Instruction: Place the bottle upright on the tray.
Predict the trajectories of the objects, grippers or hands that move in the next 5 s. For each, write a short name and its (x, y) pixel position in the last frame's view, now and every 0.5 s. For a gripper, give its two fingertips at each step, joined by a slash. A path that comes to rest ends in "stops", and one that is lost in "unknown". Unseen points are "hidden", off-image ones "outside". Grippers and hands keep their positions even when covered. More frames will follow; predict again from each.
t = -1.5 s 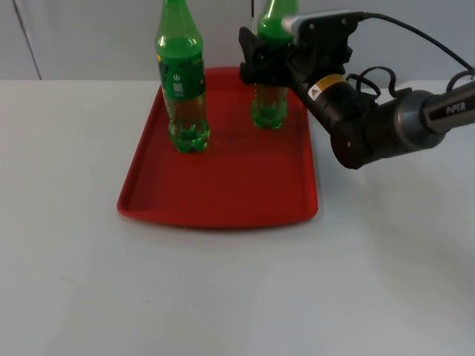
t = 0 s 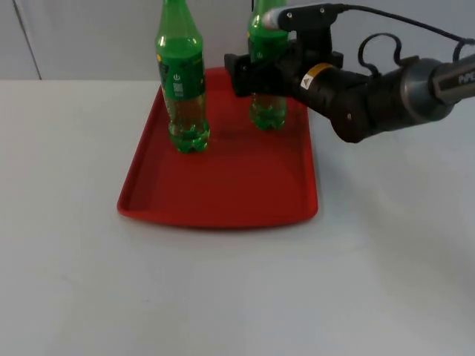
robot's right gripper: (236, 59)/(285, 50) (269, 68)/(323, 61) (276, 75)/(333, 67) (310, 89)/(368, 73) (377, 99)/(442, 79) (447, 61)/outside outside outside stops

